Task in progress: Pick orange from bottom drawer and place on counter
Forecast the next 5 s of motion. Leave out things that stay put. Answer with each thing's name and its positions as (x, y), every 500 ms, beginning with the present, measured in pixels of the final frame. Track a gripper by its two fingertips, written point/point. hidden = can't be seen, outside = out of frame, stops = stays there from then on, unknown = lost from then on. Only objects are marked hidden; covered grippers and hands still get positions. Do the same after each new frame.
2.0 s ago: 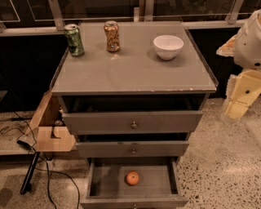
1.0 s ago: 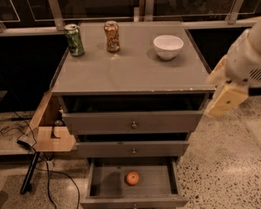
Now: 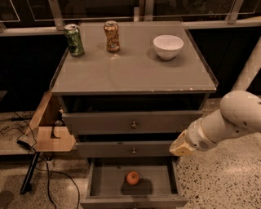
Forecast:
robot gripper: (170, 147)/(170, 151) (162, 153)/(162, 157) (154, 160)/(154, 162) (148, 166)/(147, 169) (144, 174)/(144, 177) (145, 176)/(144, 178) (145, 177)/(144, 180) (144, 177)/(143, 180) (143, 176)/(142, 179) (143, 168)/(141, 184) (143, 163)/(140, 187)

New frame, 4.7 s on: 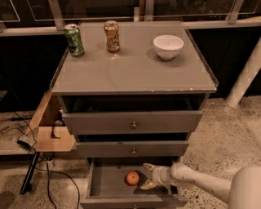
orange fruit: (133, 178) (133, 178) (133, 178) (133, 178) (133, 178) (132, 178) (132, 178) (133, 177) (134, 174) (135, 171) (136, 169)
robot gripper: (144, 164)/(140, 187) (143, 163)/(139, 187) (141, 164)/(137, 187) (138, 166)/(134, 187) (134, 168)/(131, 189) (132, 169)/(129, 188) (132, 170)/(129, 187) (132, 169)/(129, 185) (133, 165)/(130, 183) (134, 162)/(132, 180) (134, 160)/(132, 178)

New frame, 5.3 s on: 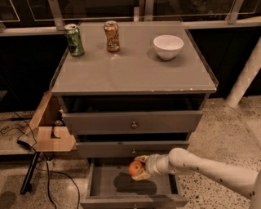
orange fruit: (136, 169) (135, 162) (135, 154) (136, 141) (136, 129) (136, 117) (137, 105) (134, 88) (132, 76) (130, 68) (129, 67)
robot gripper: (135, 159)/(132, 178) (134, 152)/(130, 173) (133, 142)/(130, 166) (133, 128)/(129, 155) (133, 114)/(129, 144) (134, 101)/(128, 133) (135, 91)/(128, 120) (134, 76)/(126, 100) (133, 65)/(123, 87) (131, 58)/(121, 77) (131, 58)/(120, 76)

